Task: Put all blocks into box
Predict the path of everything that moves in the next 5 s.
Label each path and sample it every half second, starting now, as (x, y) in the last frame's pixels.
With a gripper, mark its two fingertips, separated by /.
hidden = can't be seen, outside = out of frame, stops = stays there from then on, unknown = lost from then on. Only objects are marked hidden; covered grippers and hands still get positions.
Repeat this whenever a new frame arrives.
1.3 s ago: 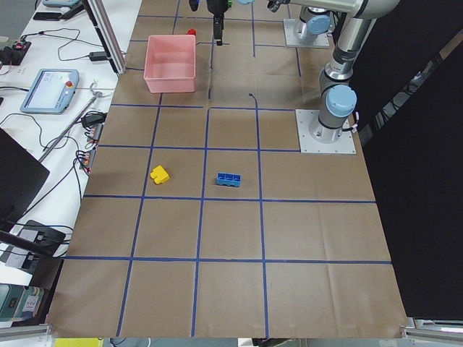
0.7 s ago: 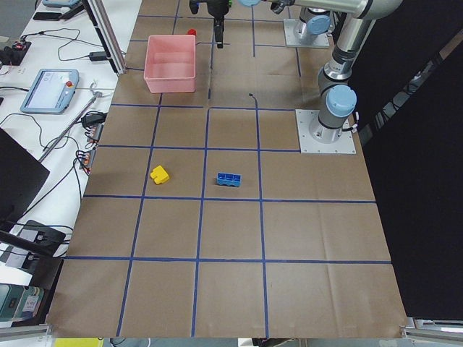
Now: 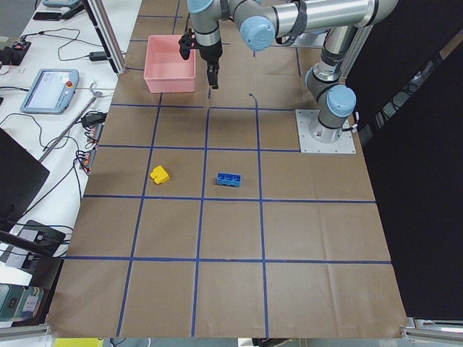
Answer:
long blue block: (229, 180) (229, 180) (229, 180) (229, 180) (223, 171) (216, 162) (204, 141) (181, 97) (174, 72) hidden hidden
robot's left gripper: (216, 89)/(217, 71) (212, 122)/(217, 103) (215, 157)/(222, 139) (219, 178)/(226, 160) (224, 185)/(229, 171) (223, 180)/(226, 173) (196, 142)/(201, 136) (173, 93)/(179, 89) (165, 68)/(170, 64) (170, 64)/(174, 60) (164, 67)/(172, 58)
robot's right gripper: outside outside outside outside outside outside outside (227, 5)/outside stops

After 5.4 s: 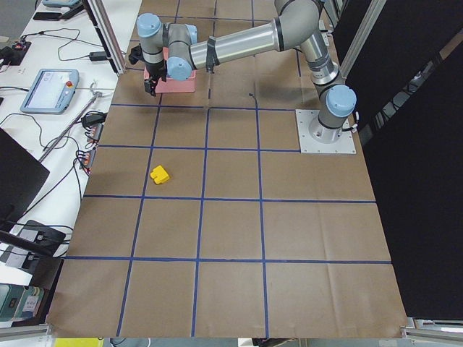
yellow block: (159, 175) (159, 175) (159, 175) (159, 174) (160, 172) (160, 170) (161, 156) (162, 112) (169, 74) (177, 66) hidden
green block: hidden hidden hidden (180, 22) (179, 34) (177, 46) (176, 54) (176, 54) hidden hidden (176, 54)
robot's left gripper: (155, 95)/(165, 81) (151, 134)/(165, 120) (155, 169)/(170, 155) (155, 180)/(169, 166) (155, 182)/(170, 169) (155, 182)/(167, 172) (155, 166)/(166, 158) (155, 119)/(164, 110) (164, 80)/(170, 73) (173, 71)/(178, 62) (178, 65)/(185, 54)
robot's right gripper: outside outside (192, 3)/outside (180, 33)/(182, 25) (180, 52)/(182, 44) (174, 49)/(177, 38) (173, 31)/(176, 20) (175, 18)/(173, 9) (183, 33)/(177, 25) (189, 40)/(182, 33) (189, 39)/(184, 34)

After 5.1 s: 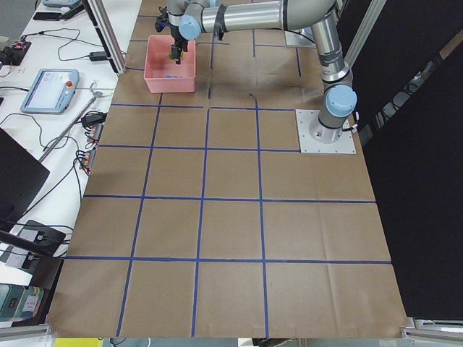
small red block: hidden (192, 33) (190, 30) (182, 16) (175, 14) (174, 30) (176, 59) (177, 71) stops
robot's left gripper: (180, 64)/(186, 53) (202, 54)/(207, 42) (216, 51)/(220, 38) (217, 50)/(221, 37) (217, 50)/(221, 36) (216, 49)/(221, 36) (216, 49)/(221, 36) (215, 49)/(219, 36) (215, 49)/(219, 36) (214, 49)/(218, 36) (212, 51)/(215, 37)
robot's right gripper: (189, 39)/(184, 34) (191, 38)/(187, 34) (190, 37)/(188, 35) (178, 23)/(176, 20) (169, 7)/(168, 4) (168, 34)/(168, 32) (170, 48)/(170, 45) (171, 39)/(172, 31) (185, 6)/outside outside outside

